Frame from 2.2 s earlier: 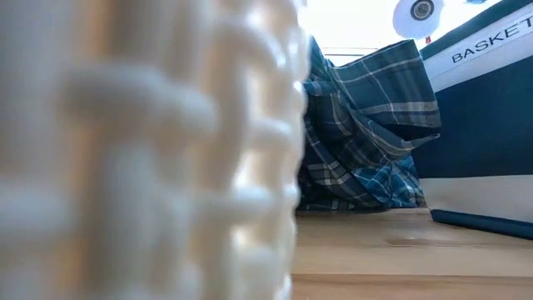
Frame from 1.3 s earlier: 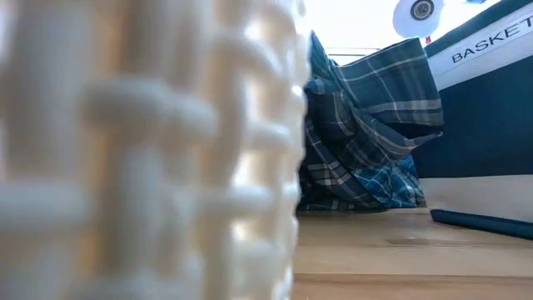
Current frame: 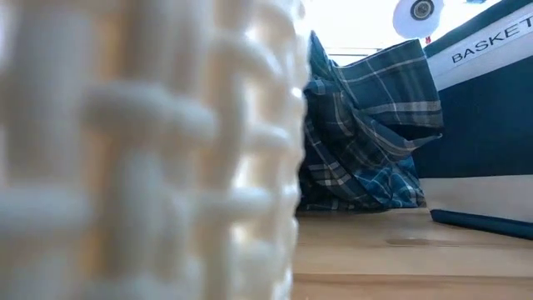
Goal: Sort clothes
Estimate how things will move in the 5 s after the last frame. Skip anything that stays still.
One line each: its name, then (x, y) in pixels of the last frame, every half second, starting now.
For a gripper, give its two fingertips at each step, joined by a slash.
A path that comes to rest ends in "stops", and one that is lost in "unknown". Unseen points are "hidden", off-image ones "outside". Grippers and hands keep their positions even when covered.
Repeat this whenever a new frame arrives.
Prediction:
white woven plastic basket: (152, 149) (152, 149) (150, 149) (144, 149) (139, 147) (139, 140) (140, 133) stops
blue plaid garment: (357, 131) (357, 131) (357, 131) (356, 131) (356, 133) (363, 144) (370, 156) hidden hidden hidden hidden

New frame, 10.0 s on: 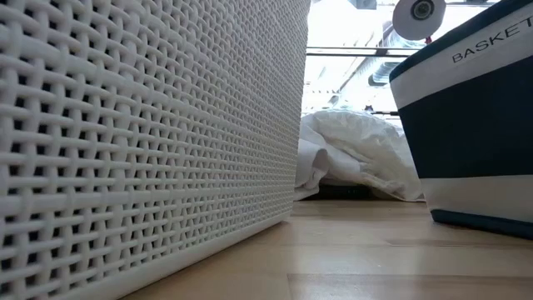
white woven plastic basket: (142, 132) (117, 133) (106, 110) (106, 125) (112, 132) (119, 136) (132, 142) (141, 144) stops

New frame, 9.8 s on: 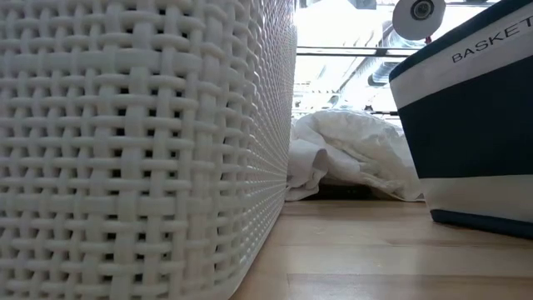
white garment: (360, 152) (360, 152) (360, 152) (360, 152) (364, 155) (364, 108) (440, 42) (493, 38) hidden hidden hidden
navy and white fabric basket: (478, 123) (478, 123) (478, 123) (478, 123) (477, 124) (477, 124) (477, 124) (477, 124) (473, 125) (467, 125) (457, 126)
black robot gripper: outside (419, 2)/(433, 5) (330, 55)/(387, 58) (313, 119)/(359, 121) (321, 149)/(341, 150) outside outside outside outside outside outside

